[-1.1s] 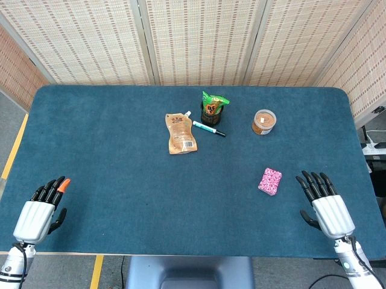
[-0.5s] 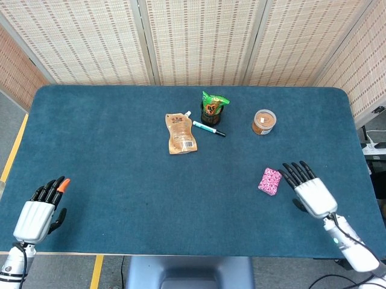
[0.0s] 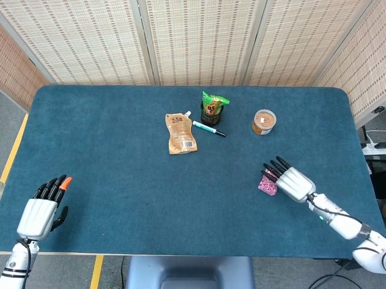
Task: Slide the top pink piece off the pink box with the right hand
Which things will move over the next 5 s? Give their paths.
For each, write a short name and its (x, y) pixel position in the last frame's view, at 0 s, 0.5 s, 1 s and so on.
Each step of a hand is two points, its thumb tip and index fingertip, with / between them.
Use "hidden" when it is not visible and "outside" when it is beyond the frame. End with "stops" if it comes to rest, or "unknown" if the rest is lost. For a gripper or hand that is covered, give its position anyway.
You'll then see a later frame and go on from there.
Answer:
pink patterned card stack: (270, 181) (270, 181) (270, 181) (270, 181) (270, 181) (270, 181) (270, 181) (268, 182) (257, 187) (239, 202) (236, 202)
right robot hand: (274, 187)/(262, 172) (267, 185)/(257, 174) (264, 184)/(258, 176) (264, 183)/(258, 175) (264, 182)/(258, 174) (264, 183)/(260, 175) (264, 183)/(259, 176) (262, 183)/(257, 175) (252, 189)/(245, 181) (235, 204)/(226, 197) (238, 199)/(225, 189)

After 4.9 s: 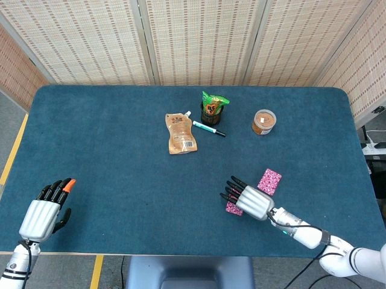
pink patterned card stack: (270, 182) (270, 182) (270, 182) (270, 182) (270, 182) (270, 182) (270, 182) (267, 182) (261, 200) (265, 215) (265, 217)
right robot hand: (234, 204)/(220, 194) (252, 189)/(240, 177) (267, 184)/(256, 172) (264, 184)/(258, 177) (264, 184)/(258, 178) (264, 184)/(259, 177) (264, 183)/(258, 177) (261, 183)/(255, 176) (256, 201)/(248, 195) (260, 217)/(252, 210) (260, 219)/(250, 211)

